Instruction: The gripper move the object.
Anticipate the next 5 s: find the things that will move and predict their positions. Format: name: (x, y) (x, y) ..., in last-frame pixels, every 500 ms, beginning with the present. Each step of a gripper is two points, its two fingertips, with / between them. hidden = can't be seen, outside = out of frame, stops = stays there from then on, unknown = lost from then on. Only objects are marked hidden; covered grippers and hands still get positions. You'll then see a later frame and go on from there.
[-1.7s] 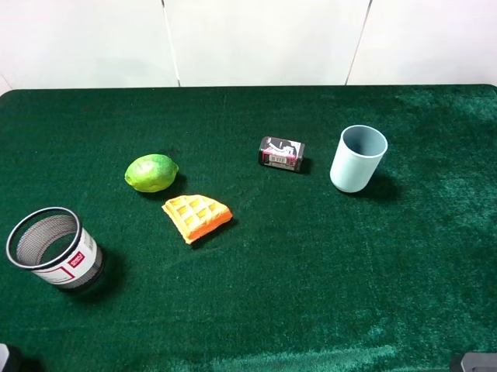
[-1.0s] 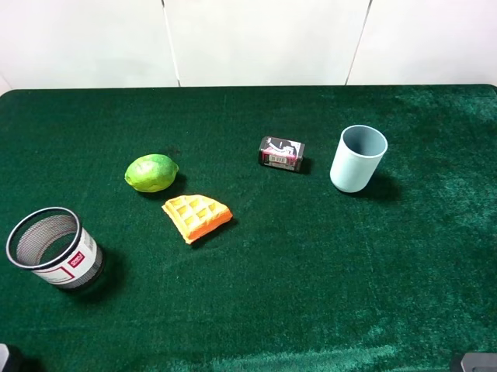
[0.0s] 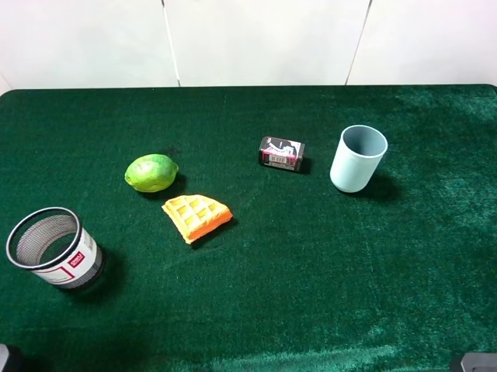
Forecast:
black mesh pen holder with white label: (56, 249) (56, 249) (56, 249) (56, 249) (56, 249) (56, 248) (56, 244) (55, 240) (64, 214) (78, 174) (141, 132)
black robot gripper: outside outside (14, 227)/(16, 220) (33, 241)/(36, 235) (50, 236)/(53, 225) (68, 246)/(78, 227) (79, 242)/(86, 230) (83, 236)/(87, 228) (90, 209)/(95, 201) (102, 170)/(107, 163) (157, 135)/(162, 129)

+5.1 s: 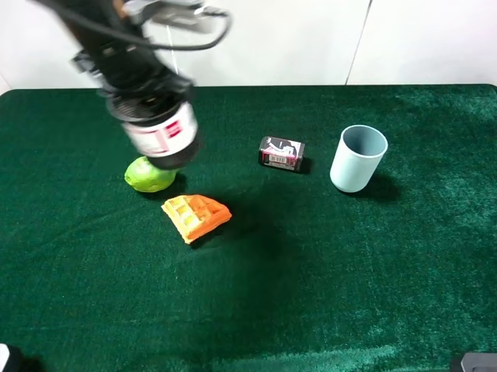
black mesh pen holder with white label: (155, 126) (217, 153) (280, 181) (325, 214) (332, 228) (336, 236) (337, 235) (341, 234) stops
black robot gripper: (169, 129)/(174, 124) (227, 156)/(233, 154) (286, 183)/(293, 184) (328, 216)/(336, 219) (335, 229)/(343, 232) (339, 236)/(347, 240) (339, 236)/(350, 241) (346, 232)/(362, 239) (359, 226)/(370, 230) (366, 175)/(373, 178) (288, 166)/(294, 165)

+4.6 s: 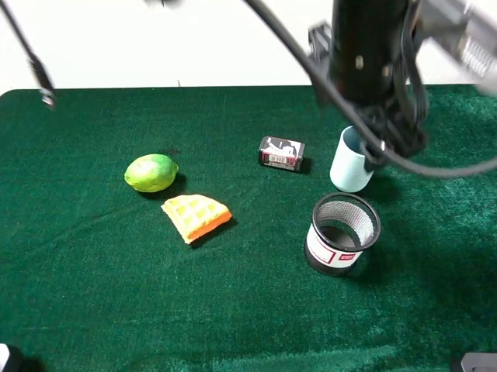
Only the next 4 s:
black robot gripper: (367, 168)/(374, 170) (277, 166)/(283, 164) (188, 163)/(193, 158) (98, 180)/(103, 172) (29, 259)/(33, 252) (5, 295)/(9, 289) outside outside outside

